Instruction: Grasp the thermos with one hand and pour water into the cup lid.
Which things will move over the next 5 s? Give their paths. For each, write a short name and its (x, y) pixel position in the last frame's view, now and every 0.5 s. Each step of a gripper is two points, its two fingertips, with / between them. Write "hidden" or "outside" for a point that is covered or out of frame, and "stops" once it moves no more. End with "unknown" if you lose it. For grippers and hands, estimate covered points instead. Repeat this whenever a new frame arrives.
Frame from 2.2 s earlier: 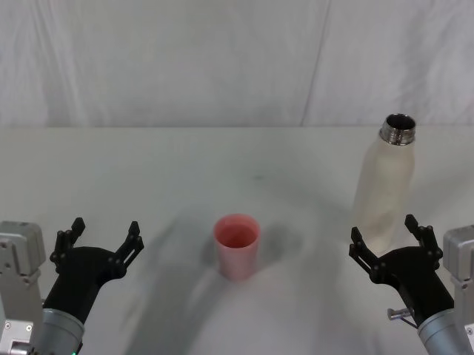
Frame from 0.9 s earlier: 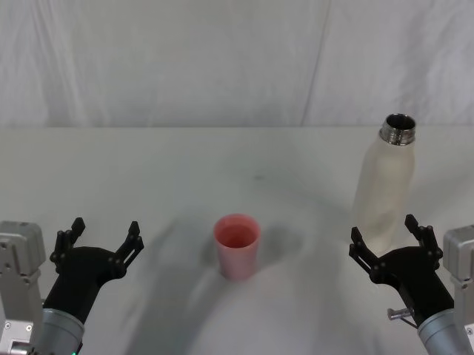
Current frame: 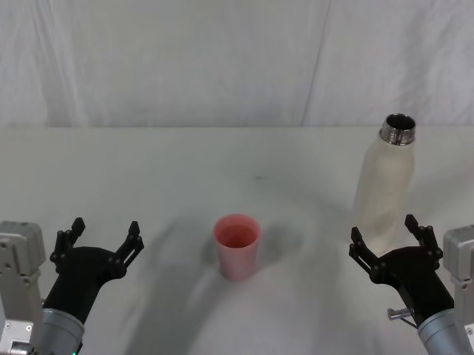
robot's right gripper: (355, 226)/(406, 216) (355, 226)/(406, 216) (355, 226)/(406, 216) (355, 226)/(406, 216) (355, 226)/(406, 216) (355, 226)/(406, 216) (354, 226)/(404, 216) (363, 225)/(411, 217) (369, 219)/(415, 213) (366, 216)/(410, 211) (361, 214)/(404, 209)

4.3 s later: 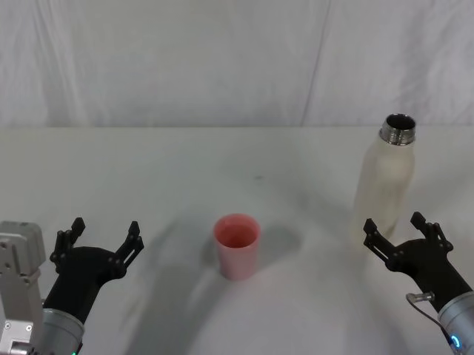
cream thermos bottle: (382, 188) (382, 188) (382, 188) (382, 188) (381, 187) (381, 187) (381, 187) (382, 186) (382, 185) (380, 180) (378, 176)
robot's right gripper: (368, 218)/(412, 213) (363, 215)/(406, 210) (360, 213)/(402, 207) (358, 210)/(399, 204) (355, 205)/(396, 200) (354, 202)/(395, 196) (353, 198)/(395, 192) (353, 198)/(394, 191) (354, 197)/(394, 191) (354, 197)/(394, 191) (352, 192)/(394, 181)

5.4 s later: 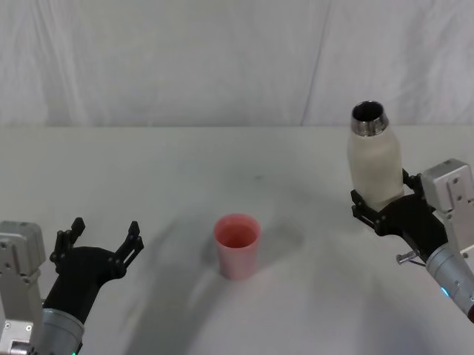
cream thermos bottle: (377, 172) (365, 178) (359, 184) (355, 191) (356, 193) (354, 194) (349, 193) (344, 191) (333, 189) (329, 189) (329, 187)
robot's right gripper: (354, 189)/(396, 170) (350, 195)/(389, 164) (348, 201)/(384, 168) (348, 210)/(380, 174) (352, 210)/(383, 173) (355, 210)/(382, 171) (350, 208)/(373, 168) (348, 205)/(366, 165) (338, 204)/(355, 163) (334, 201)/(348, 161) (335, 199)/(348, 159)

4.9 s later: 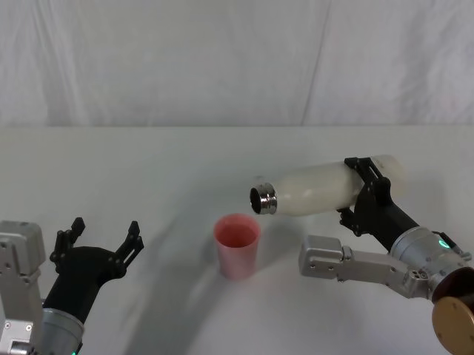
cream thermos bottle: (330, 187) (329, 184) (327, 183) (327, 180) (327, 178) stops
robot's right gripper: (335, 199)/(348, 159) (335, 196)/(347, 156) (334, 195)/(345, 155) (334, 194)/(344, 154) (335, 190)/(344, 150) stops

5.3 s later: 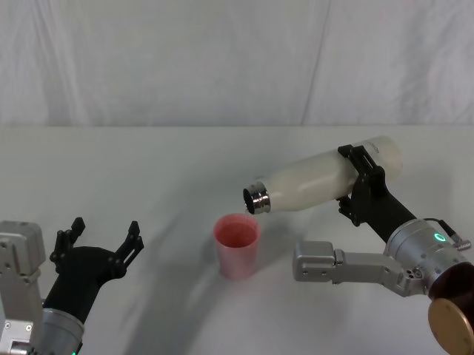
cream thermos bottle: (325, 176) (323, 176) (323, 176) (324, 175) (324, 175) (324, 176) (324, 177) (323, 177) (321, 177) (324, 172) (329, 163)
robot's right gripper: (333, 187)/(342, 147) (331, 187)/(340, 147) (331, 186)/(340, 146) (332, 186)/(340, 146) (332, 186)/(340, 146) (331, 187)/(339, 147) (331, 187)/(340, 147) (331, 188)/(339, 148) (329, 188)/(337, 148) (325, 184)/(340, 143) (323, 181)/(349, 140)

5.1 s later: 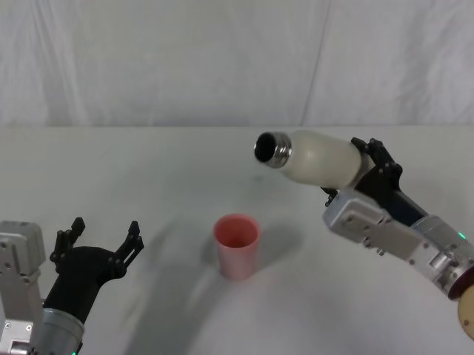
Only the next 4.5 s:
cream thermos bottle: (330, 161) (351, 155) (365, 158) (375, 166) (384, 174) (391, 183) (393, 186) (391, 185) (388, 185) (384, 186)
robot's right gripper: (323, 181)/(353, 140) (329, 169)/(371, 136) (340, 168)/(384, 143) (343, 178)/(385, 158) (354, 195)/(395, 178) (362, 203)/(402, 188) (366, 204)/(405, 194) (364, 197)/(404, 188) (360, 199)/(399, 190) (357, 200)/(396, 191)

